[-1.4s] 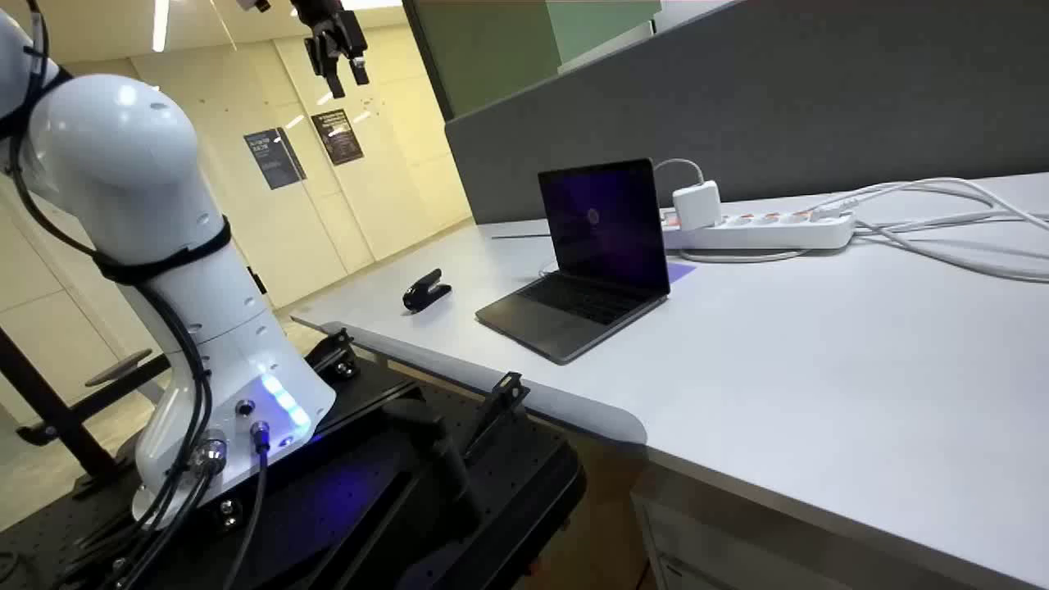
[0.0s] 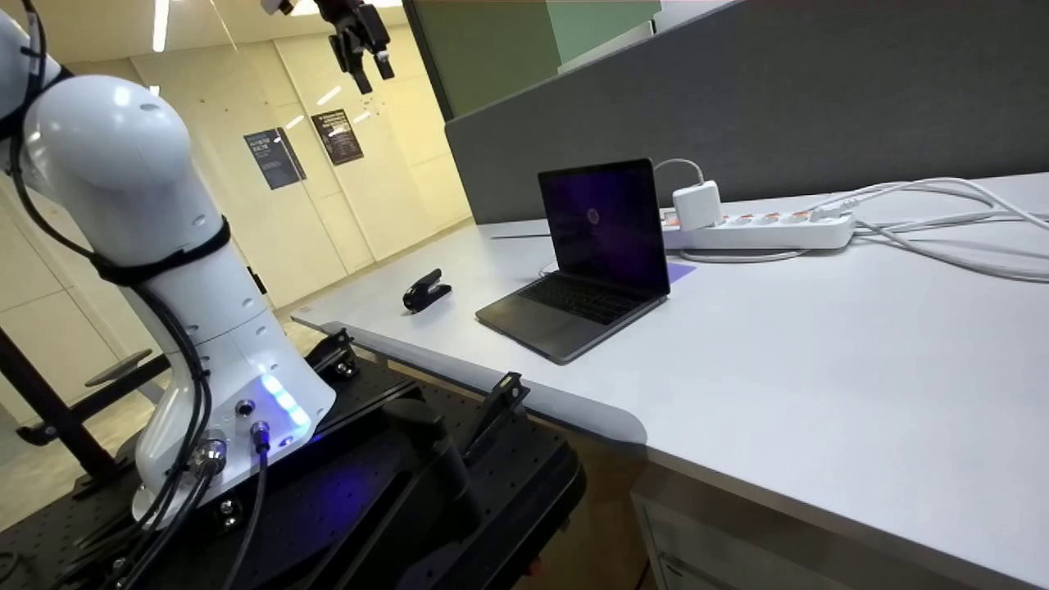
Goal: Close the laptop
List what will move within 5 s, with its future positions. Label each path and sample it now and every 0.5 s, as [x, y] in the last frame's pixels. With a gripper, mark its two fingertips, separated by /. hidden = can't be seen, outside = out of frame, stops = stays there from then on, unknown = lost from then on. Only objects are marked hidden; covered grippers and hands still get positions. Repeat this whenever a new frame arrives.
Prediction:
gripper: [389, 78]/[369, 92] [449, 80]/[431, 92] [501, 103]/[481, 110] [509, 107]/[488, 114] [552, 108]/[530, 119] [587, 123]/[558, 132] [596, 131]/[563, 140] [607, 145]/[574, 153] [621, 159]/[587, 167] [619, 171]/[585, 176] [605, 177]/[571, 181]

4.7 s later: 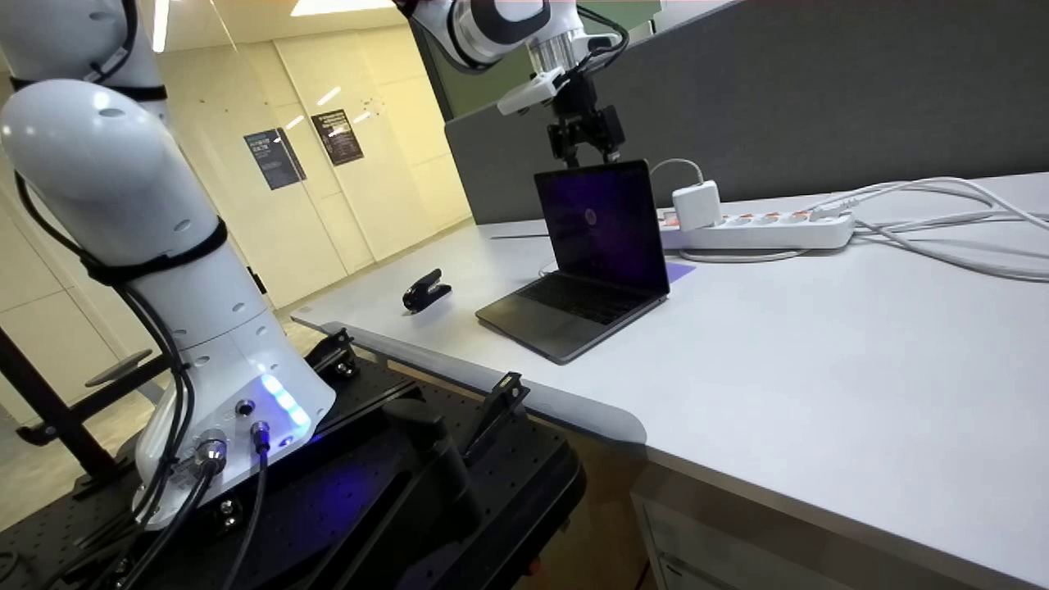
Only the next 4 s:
dark gray laptop: [584, 264] [579, 267] [575, 279] [571, 292] [570, 300] [569, 306] stops
gripper: [612, 174]/[579, 178] [600, 180]/[566, 184] [586, 195]/[554, 201] [558, 221]/[527, 226] [532, 264]/[504, 263] [522, 296]/[496, 290] [527, 312]/[502, 301] [532, 332]/[508, 319] [541, 306]/[516, 295]

